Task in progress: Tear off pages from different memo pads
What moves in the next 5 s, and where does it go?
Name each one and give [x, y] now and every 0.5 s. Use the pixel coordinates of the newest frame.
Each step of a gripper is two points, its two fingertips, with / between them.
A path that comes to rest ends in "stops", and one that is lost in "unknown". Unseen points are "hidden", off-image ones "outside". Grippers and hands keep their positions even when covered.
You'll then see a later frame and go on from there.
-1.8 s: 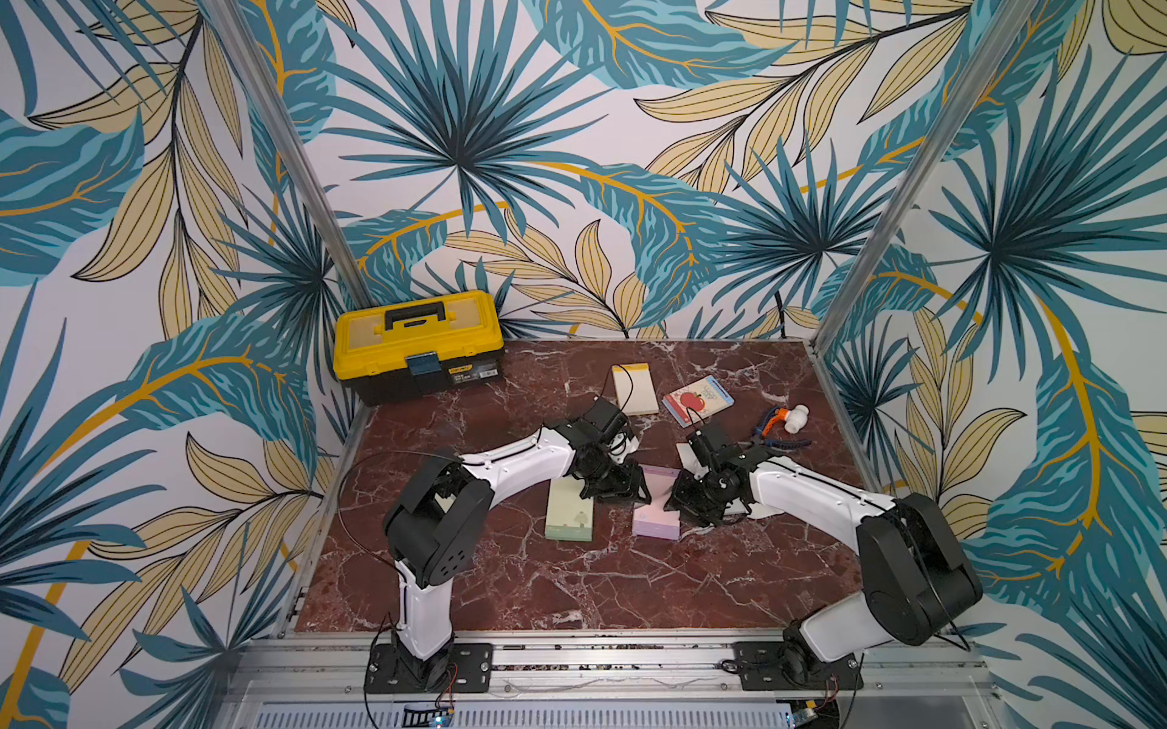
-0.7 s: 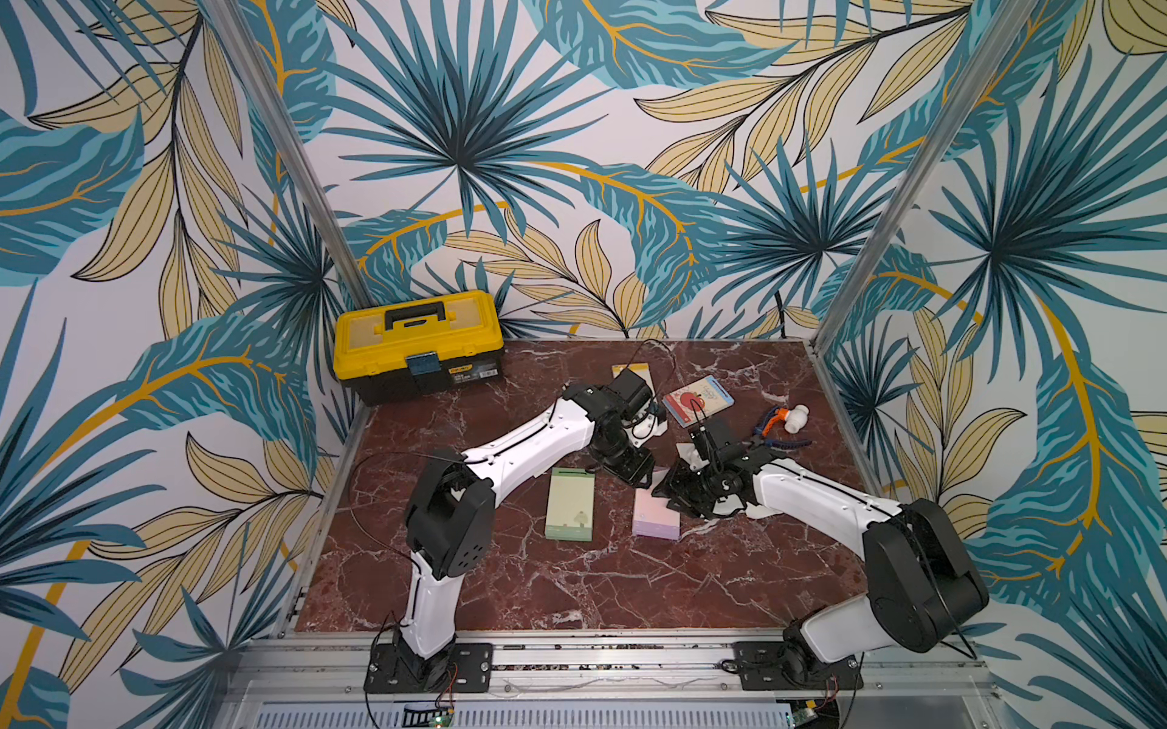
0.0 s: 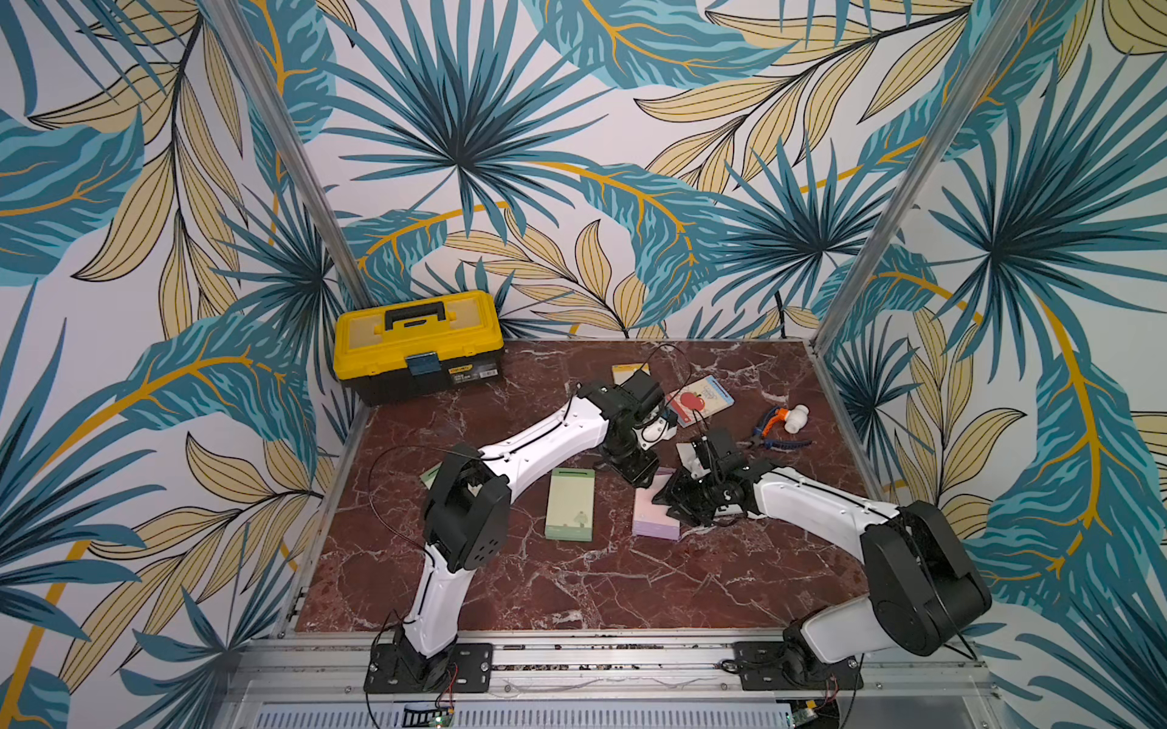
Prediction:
pink memo page with white back: [656, 501] [656, 501] [656, 501] [658, 500] [672, 482] [677, 467] [674, 460] [673, 468] [678, 476] stops
left gripper: [655, 483]/[642, 488] [659, 485]/[645, 492] [660, 485]/[644, 492] [662, 474]/[647, 481] [667, 456]/[650, 465] [667, 452]/[650, 461] [668, 450]/[646, 463] [671, 452]/[641, 468] [671, 455]/[639, 471] [667, 458]/[636, 474] [664, 461]/[633, 476]
right gripper: [653, 499]/[667, 514] [651, 503]/[667, 516] [654, 503]/[669, 516] [662, 497]/[674, 507] [678, 504]/[687, 513] [694, 483]/[704, 495] [704, 463]/[713, 475] [704, 453]/[710, 463] [699, 456]/[705, 465] [693, 469]/[699, 478] [687, 480]/[692, 489]

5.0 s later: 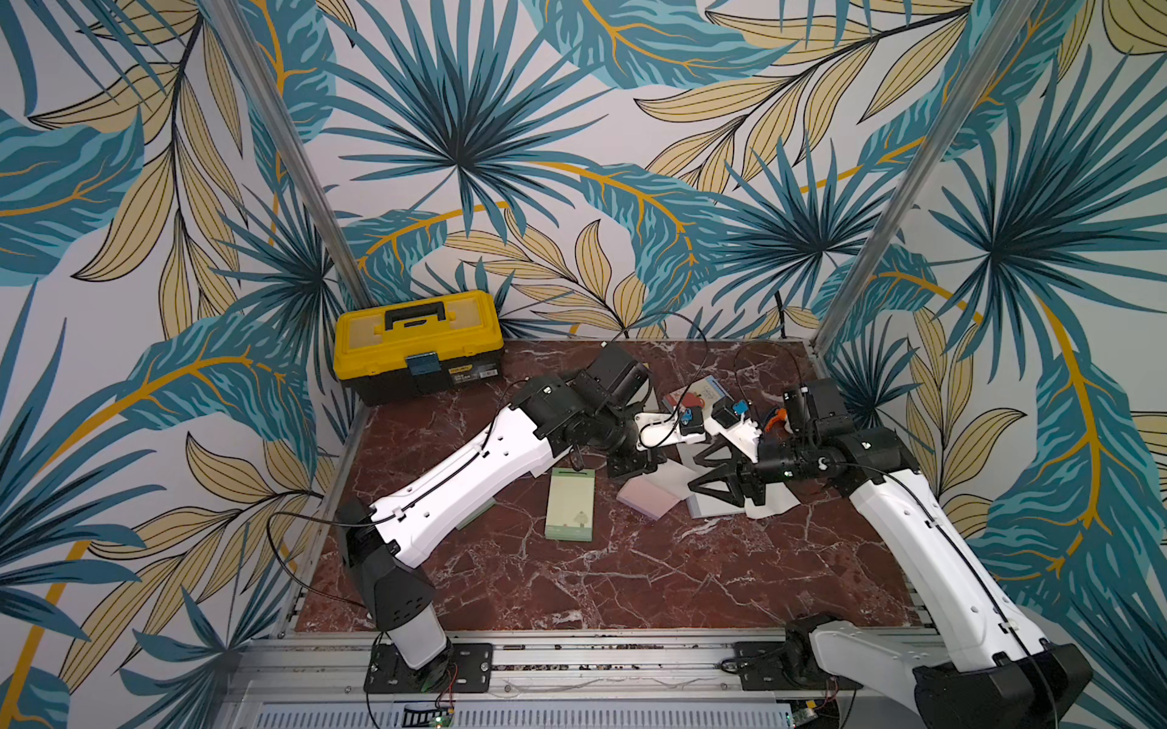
pink memo pad: [649, 496] [657, 509] [658, 521] [664, 518] [657, 518] [666, 517] [664, 513] [661, 509] [663, 492] [655, 478] [587, 459]
pink memo page with white back: [675, 479] [681, 482] [683, 487] [685, 486] [683, 481] [683, 479] [682, 470] [678, 458] [677, 445] [717, 431] [702, 459]
left gripper: [664, 461]/[633, 476] [664, 461]/[631, 476] [650, 446]/[624, 463] [643, 459]/[618, 473] [643, 486]/[618, 491] [651, 505]/[633, 507] [656, 502]/[642, 503] [659, 490]/[648, 494] [660, 467]/[652, 474] [652, 458]/[646, 465] [583, 441]/[575, 450]
right gripper: [687, 481]/[693, 490] [678, 471]/[684, 478] [678, 472]/[682, 480] [679, 473]/[683, 480] [679, 467]/[683, 474] [678, 463]/[682, 471] [677, 457]/[681, 465] [678, 445]/[681, 452] [682, 434]/[687, 441] [731, 418]/[737, 425] [711, 441]/[717, 450]

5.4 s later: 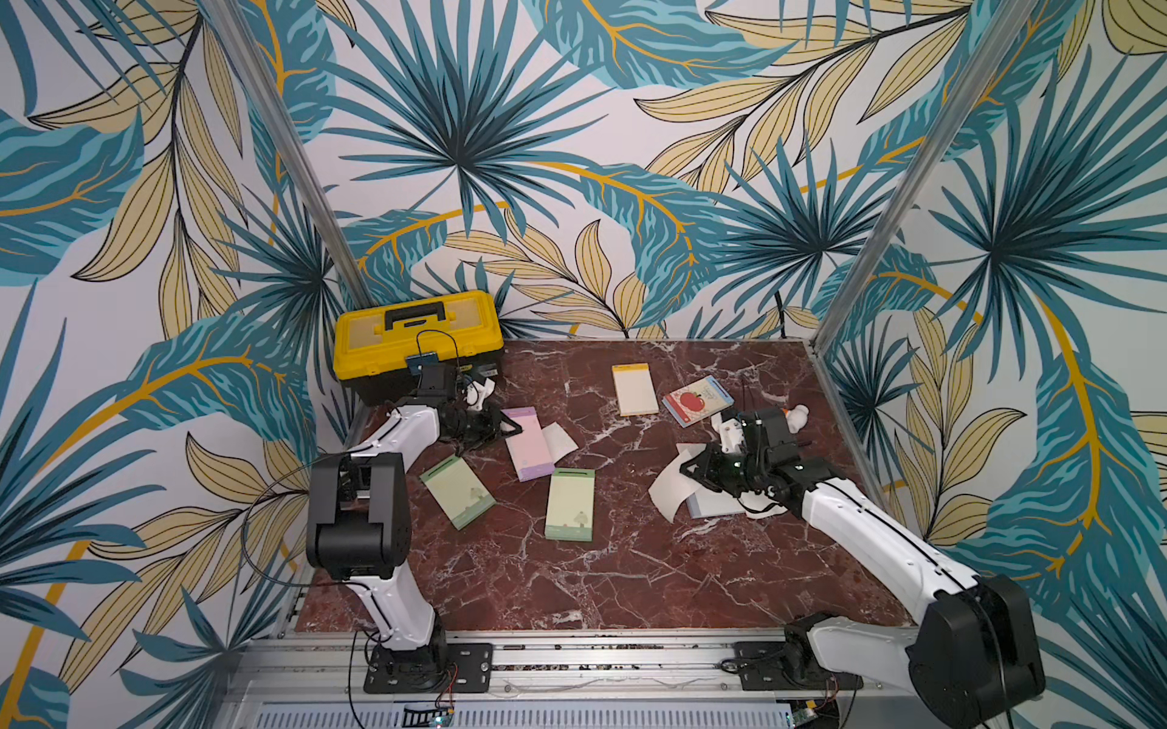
pink memo pad: [527, 443] [504, 473] [500, 482] stops
pink memo page with white back: [678, 487] [669, 506] [707, 484] [709, 484] [704, 499] stops
cream memo pad with red print and white back: [545, 448] [545, 448] [558, 447] [562, 447] [562, 447] [562, 447] [562, 447] [562, 447] [564, 445] [565, 440] [565, 436]
left gripper: [522, 426]/[512, 436] [502, 457]/[487, 466] [501, 429]/[486, 438] [532, 410]/[519, 420] [563, 416]/[550, 427] [569, 432]/[556, 442] [559, 436]/[542, 443] [551, 435]/[532, 440] [557, 445]/[541, 449] [560, 443]/[543, 449] [559, 434]/[543, 441]
right gripper: [680, 467]/[687, 476] [663, 479]/[677, 489] [675, 453]/[688, 463] [675, 447]/[690, 457] [665, 452]/[681, 467] [666, 448]/[684, 464] [632, 445]/[651, 465] [592, 436]/[610, 459] [579, 433]/[598, 456] [578, 435]/[596, 455] [589, 431]/[606, 452]

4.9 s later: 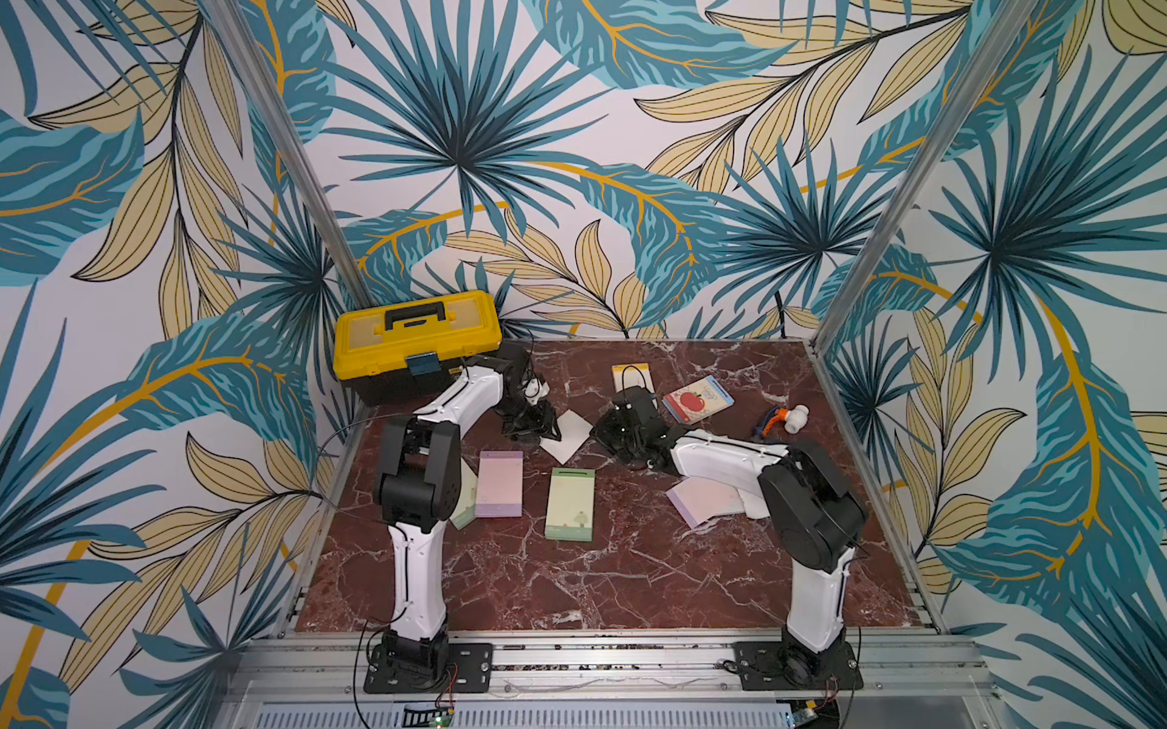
cream memo pad with red print and white back: [565, 436] [565, 436] [565, 436] [567, 428] [596, 432] hidden hidden hidden [653, 465] stops
left gripper: [560, 436]/[543, 443] [556, 423]/[542, 428] [561, 428]/[545, 433] [562, 428]/[545, 436] [556, 430]/[540, 437] [554, 436]/[538, 441] [555, 436]/[539, 442] [556, 437]/[539, 442] [560, 429]/[543, 435] [571, 409]/[552, 417] [582, 389]/[561, 398]
right gripper: [589, 430]/[605, 452] [589, 434]/[609, 456] [571, 424]/[593, 449] [567, 425]/[582, 443] [596, 430]/[607, 441] [645, 432]/[656, 445] [642, 442]/[657, 454] [638, 453]/[658, 463] [636, 447]/[657, 456] [634, 418]/[652, 424] [633, 388]/[648, 392]

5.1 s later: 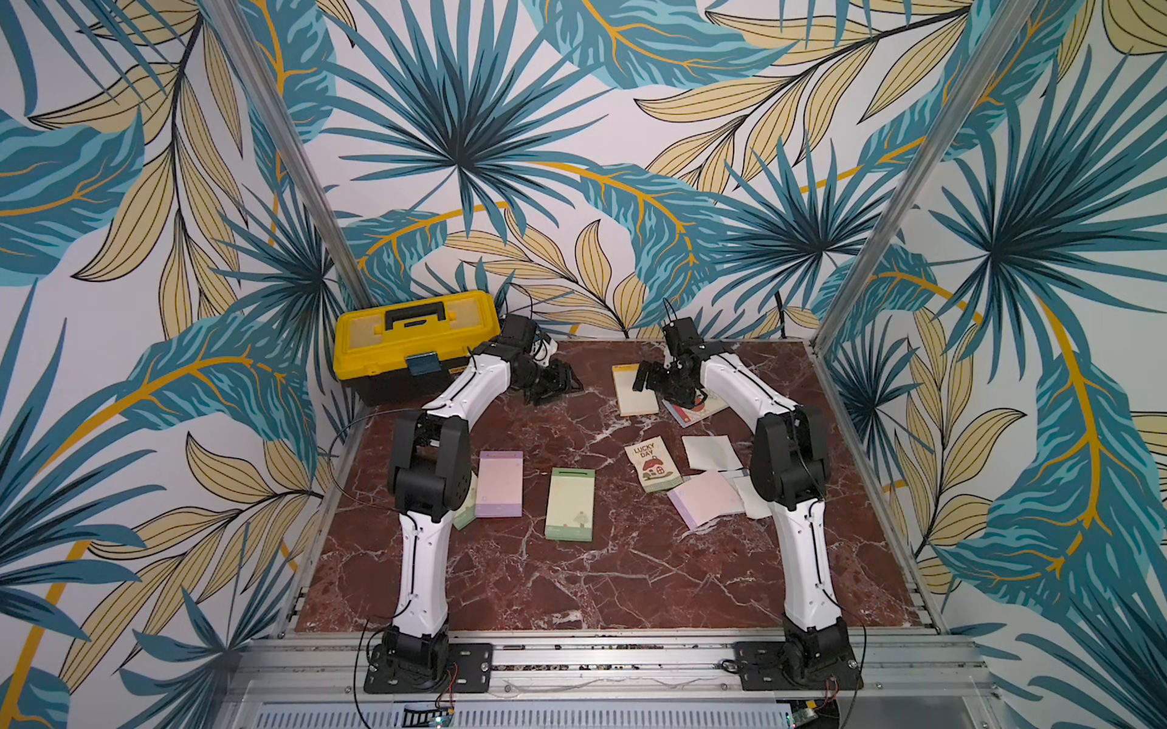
yellow-edged memo pad: [634, 388] [620, 391] [600, 395] [584, 397] [587, 399] [589, 400] [590, 408] stops
left gripper: [583, 386]/[562, 395] [580, 387]/[558, 397] [578, 393]/[557, 403] [573, 395]/[555, 406] [579, 393]/[560, 405] [585, 391]/[565, 403] [586, 395]/[565, 408] [584, 402]/[563, 414] [583, 405]/[561, 416] stops
right gripper: [633, 385]/[647, 388] [614, 385]/[630, 392] [592, 388]/[608, 396] [577, 389]/[595, 400] [581, 381]/[598, 395] [585, 374]/[602, 389] [589, 381]/[606, 397] [589, 392]/[605, 406] [585, 397]/[602, 411] [580, 406]/[596, 419] [582, 408]/[594, 418]

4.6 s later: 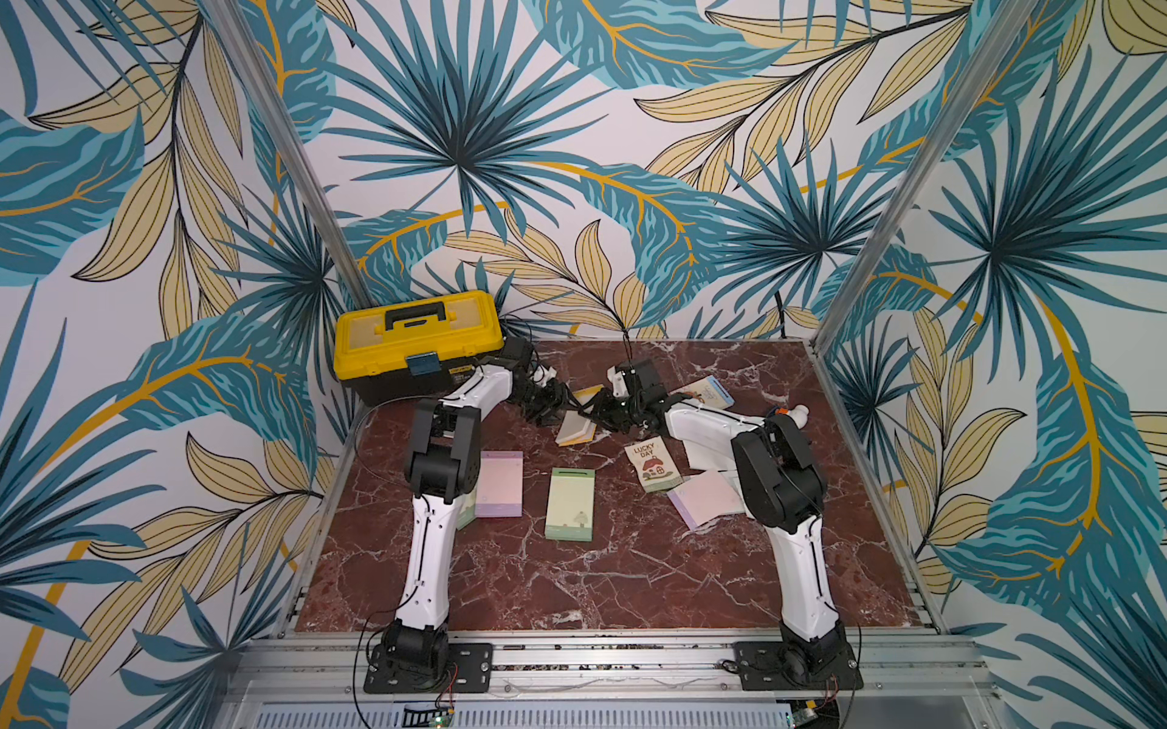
yellow-edged memo pad: [582, 416] [582, 410] [585, 379] [588, 376] [589, 369] stops
left gripper: [580, 405]/[560, 417] [571, 406]/[551, 419] [558, 394]/[549, 406] [555, 386]/[548, 398] [552, 389]/[547, 397] [558, 401]/[552, 408] stops
right gripper: [578, 408]/[594, 421] [583, 408]/[594, 417] [593, 377]/[596, 385] [599, 375]/[602, 382] [601, 369]/[604, 376] stops

